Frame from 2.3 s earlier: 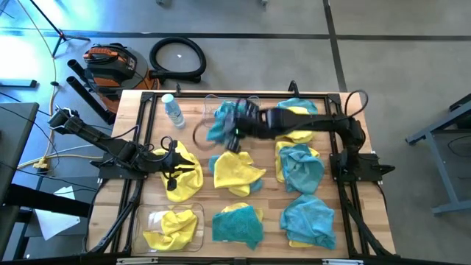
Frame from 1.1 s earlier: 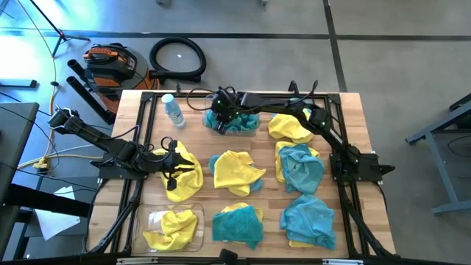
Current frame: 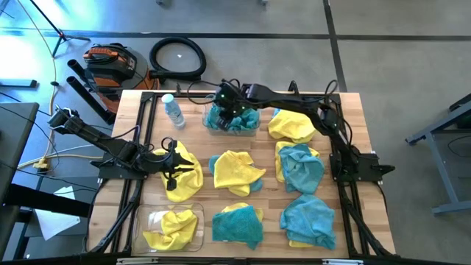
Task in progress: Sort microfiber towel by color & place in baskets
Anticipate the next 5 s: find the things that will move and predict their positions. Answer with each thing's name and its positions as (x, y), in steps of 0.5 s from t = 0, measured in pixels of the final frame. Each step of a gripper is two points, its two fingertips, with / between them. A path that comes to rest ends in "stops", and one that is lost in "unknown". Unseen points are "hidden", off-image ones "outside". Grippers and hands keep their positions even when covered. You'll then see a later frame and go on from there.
yellow towel: (180, 172) (180, 172) (180, 172) (180, 172) (180, 172) (180, 171) (181, 175) (183, 193) (184, 228) stops
robot's left gripper: (194, 165)/(194, 169) (194, 165)/(194, 169) (194, 163)/(194, 167) (192, 158)/(194, 162) (184, 165)/(186, 171) (182, 168)/(183, 171) (181, 163)/(181, 163) (177, 187)/(177, 187) (184, 228)/(184, 228) (183, 220)/(183, 220) (185, 227)/(185, 227)
robot's right gripper: (222, 118)/(224, 115) (240, 134)/(242, 131) (269, 154)/(271, 151) (268, 166)/(270, 163) stops

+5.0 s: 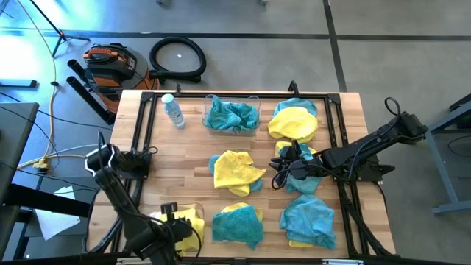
light blue towel: (302, 169) (302, 169) (302, 169) (302, 169) (302, 169) (302, 169) (301, 168) (300, 167) (293, 157) (269, 129) (244, 108)
robot's left gripper: (185, 227)/(185, 227) (188, 222)/(189, 223) (187, 219)/(187, 224) (183, 217)/(183, 223) (184, 188)/(185, 194) (194, 173)/(195, 178) (195, 171)/(196, 177) (195, 171)/(196, 177) (192, 169)/(193, 174) (191, 166)/(192, 171) (191, 163)/(191, 168)
robot's right gripper: (269, 164)/(271, 161) (269, 165)/(271, 162) (269, 166)/(271, 163) (269, 166)/(271, 163) (274, 165)/(276, 162) (301, 164)/(304, 163) (300, 169)/(302, 168) (298, 167)/(299, 166) (297, 151)/(297, 151) (276, 103)/(276, 103) (233, 85)/(233, 85)

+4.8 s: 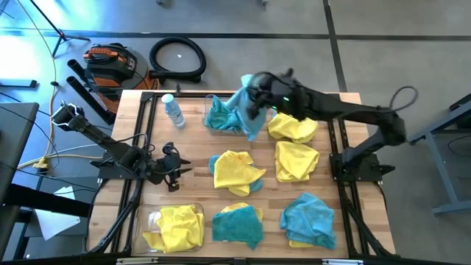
light blue towel: (247, 107) (240, 110) (234, 113) (229, 115) stops
robot's left gripper: (191, 164)/(192, 169) (190, 163)/(191, 168) (190, 163)/(191, 168) (190, 164)/(191, 169) (190, 164)/(191, 169) (190, 165)/(191, 170) (189, 164)/(190, 170) (190, 166)/(190, 171) (201, 165)/(202, 170) (220, 161)/(221, 166) (225, 159)/(226, 164)
robot's right gripper: (248, 89)/(248, 89) (217, 91)/(217, 91) (220, 108)/(220, 108) (222, 119)/(222, 119) (220, 117)/(222, 114) (225, 117)/(227, 114) (233, 120)/(236, 116) (253, 156)/(255, 152) (274, 176)/(276, 173) (276, 181)/(278, 178) (277, 184)/(279, 180)

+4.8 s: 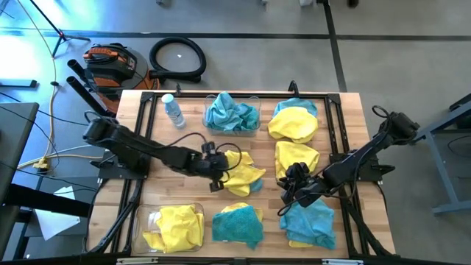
yellow towel: (237, 172) (236, 172) (236, 172) (236, 172) (236, 172) (237, 165) (226, 165) (195, 183) (163, 210) (159, 227) (161, 229)
robot's left gripper: (225, 162)/(226, 167) (224, 161)/(224, 164) (227, 155)/(227, 155) (227, 161)/(227, 163) (227, 163)/(229, 170) (229, 158)/(229, 158) (214, 155)/(214, 155) (187, 177)/(187, 178) (153, 203)/(153, 203) (149, 222)/(149, 222) (167, 222)/(167, 222)

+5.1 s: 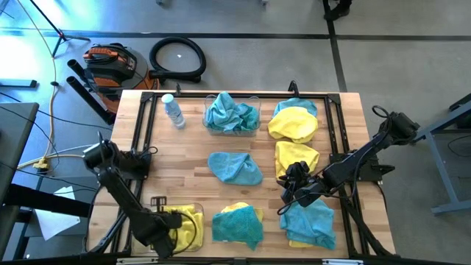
folded light blue towel: (235, 169) (235, 169) (235, 169) (235, 169) (235, 169) (235, 169) (235, 169) (235, 169) (235, 169) (233, 162) (244, 134)
robot's left gripper: (164, 219)/(164, 219) (163, 216)/(163, 219) (162, 216)/(163, 222) (184, 190)/(185, 196) (200, 171)/(201, 177) (202, 163)/(202, 169) stops
robot's right gripper: (277, 182)/(279, 179) (277, 182)/(279, 179) (277, 182)/(279, 179) (276, 181)/(278, 178) (259, 169)/(260, 166) (239, 168)/(240, 164) (231, 171)/(232, 167) (230, 167)/(232, 158) (244, 174)/(248, 164) (243, 167)/(244, 166) (252, 132)/(252, 132)

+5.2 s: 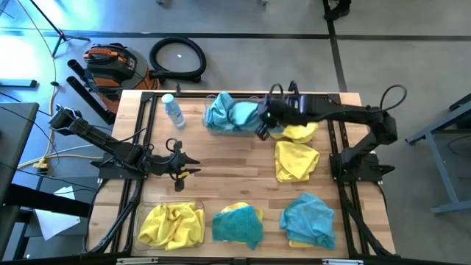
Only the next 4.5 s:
folded light blue towel: (252, 118) (246, 115) (237, 115) (234, 115) stops
robot's left gripper: (200, 164)/(201, 169) (200, 164)/(200, 169) (199, 164)/(200, 169) (199, 164)/(200, 170) (199, 164)/(200, 170) (199, 164)/(200, 170) (199, 164)/(200, 170) (200, 162)/(201, 167) (221, 170)/(222, 176) (241, 199)/(241, 205)
robot's right gripper: (263, 118)/(263, 118) (252, 114)/(252, 114) (240, 114)/(240, 114) (240, 121)/(242, 119) (239, 115)/(243, 111) (248, 134)/(251, 130) (274, 157)/(277, 154) (279, 166)/(282, 163) stops

